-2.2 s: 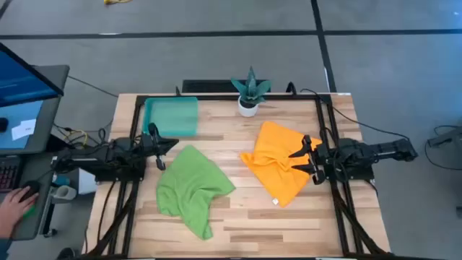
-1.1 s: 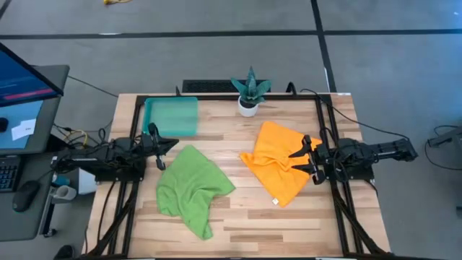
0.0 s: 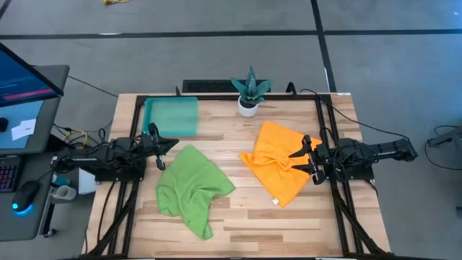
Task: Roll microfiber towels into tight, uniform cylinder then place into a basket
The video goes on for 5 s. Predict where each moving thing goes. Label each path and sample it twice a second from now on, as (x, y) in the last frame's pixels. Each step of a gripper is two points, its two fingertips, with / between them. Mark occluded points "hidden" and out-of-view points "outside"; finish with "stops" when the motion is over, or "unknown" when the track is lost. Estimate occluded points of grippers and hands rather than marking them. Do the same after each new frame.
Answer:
robot's right gripper: (291, 168)/(288, 157) (291, 168)/(288, 157) (291, 168)/(288, 157) (291, 167)/(288, 157) (290, 162)/(288, 152) (292, 160)/(289, 151) (291, 162)/(288, 153) (283, 163)/(282, 153) (280, 171)/(282, 161) (287, 178)/(290, 168) (286, 201)/(288, 190)

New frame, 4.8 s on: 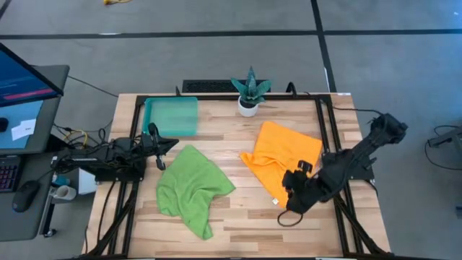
orange microfiber towel: (282, 160) (282, 160) (282, 160) (282, 160) (281, 160) (276, 161) (272, 161) stops
robot's left gripper: (179, 141)/(179, 141) (180, 144)/(180, 144) (180, 144)/(180, 144) (180, 144)/(180, 144) (179, 142)/(179, 142) (179, 143)/(179, 144) (175, 132)/(176, 140) (185, 136)/(186, 146) (208, 147)/(209, 157) (225, 157)/(224, 167) (232, 169)/(230, 178)
robot's right gripper: (286, 193)/(289, 183) (282, 208)/(285, 198) (280, 207)/(283, 198) (282, 201)/(284, 196) (280, 199)/(281, 198) (270, 205)/(271, 205) (269, 203)/(269, 203) (266, 198)/(266, 197) (268, 195)/(268, 195) stops

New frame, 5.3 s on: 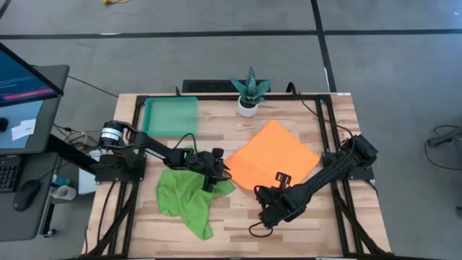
orange microfiber towel: (271, 160) (272, 160) (272, 160) (272, 160) (274, 164) (276, 174) (276, 179) (271, 183) (264, 189) stops
robot's left gripper: (230, 170)/(228, 179) (229, 166)/(227, 175) (228, 161)/(227, 169) (228, 169)/(228, 169) (229, 172)/(229, 172) (232, 184)/(232, 184) (233, 191)/(233, 191) (226, 192)/(226, 192) (219, 198)/(219, 198) (217, 209)/(217, 209) (226, 184)/(226, 184)
robot's right gripper: (269, 195)/(269, 194) (265, 194)/(266, 194) (266, 194)/(267, 193) (268, 196)/(268, 195) (278, 208)/(278, 207) (289, 222)/(289, 221) (296, 228)/(296, 228) (293, 233)/(294, 233) (291, 238)/(292, 238) (293, 239)/(294, 238) (295, 215)/(295, 214)

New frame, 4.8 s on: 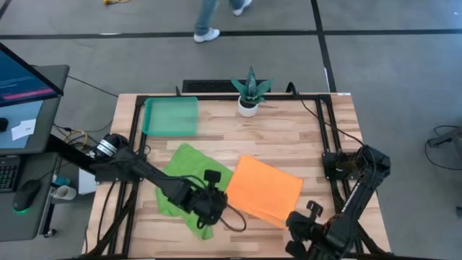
robot's left gripper: (221, 193)/(221, 193) (231, 174)/(231, 174) (236, 165)/(236, 165) (239, 163)/(239, 163) (238, 160)/(238, 163) (233, 164)/(233, 168) (231, 184)/(230, 188) (233, 195)/(230, 199) (232, 197)/(230, 201) (237, 188)/(235, 192) (241, 181)/(240, 185)
robot's right gripper: (293, 223)/(293, 223) (297, 207)/(297, 206) (298, 197)/(298, 196) (300, 194)/(300, 194) (300, 189)/(301, 189) (300, 188)/(301, 187) (303, 180)/(309, 176) (300, 181)/(308, 174) (301, 175)/(310, 168) (289, 176)/(298, 167) (281, 166)/(290, 156)

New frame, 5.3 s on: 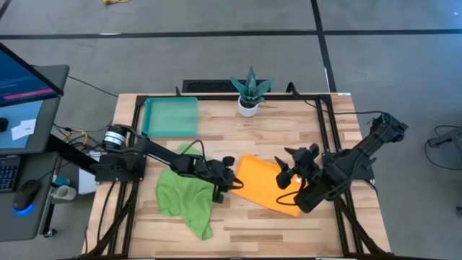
orange microfiber towel: (265, 186) (265, 186) (265, 186) (265, 186) (265, 185) (267, 181) (269, 172) stops
robot's left gripper: (241, 183)/(240, 188) (236, 187)/(235, 191) (237, 186)/(235, 190) (240, 182)/(239, 186) (243, 183)/(241, 187) (245, 177)/(244, 181) (247, 156)/(248, 160) (252, 163)/(251, 167) (257, 180)/(256, 184) (267, 188)/(267, 193) (268, 192)/(267, 197)
robot's right gripper: (274, 158)/(284, 150) (275, 169)/(284, 159) (276, 174)/(285, 164) (273, 168)/(283, 158) (267, 160)/(277, 151) (266, 161)/(276, 152) (266, 162)/(276, 152) (266, 161)/(276, 152) (266, 158)/(276, 149) stops

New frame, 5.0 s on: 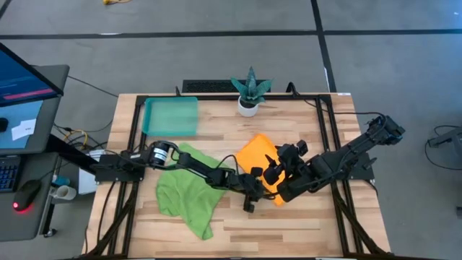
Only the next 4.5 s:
orange microfiber towel: (269, 170) (268, 170) (268, 170) (266, 179) (263, 182) stops
robot's left gripper: (268, 192)/(267, 197) (266, 193)/(265, 198) (273, 194)/(272, 198) (261, 209)/(259, 212) (242, 202)/(239, 206) (234, 196)/(233, 201) (243, 199)/(241, 204) (249, 209)/(247, 213) (244, 197)/(243, 201) (222, 172)/(223, 176)

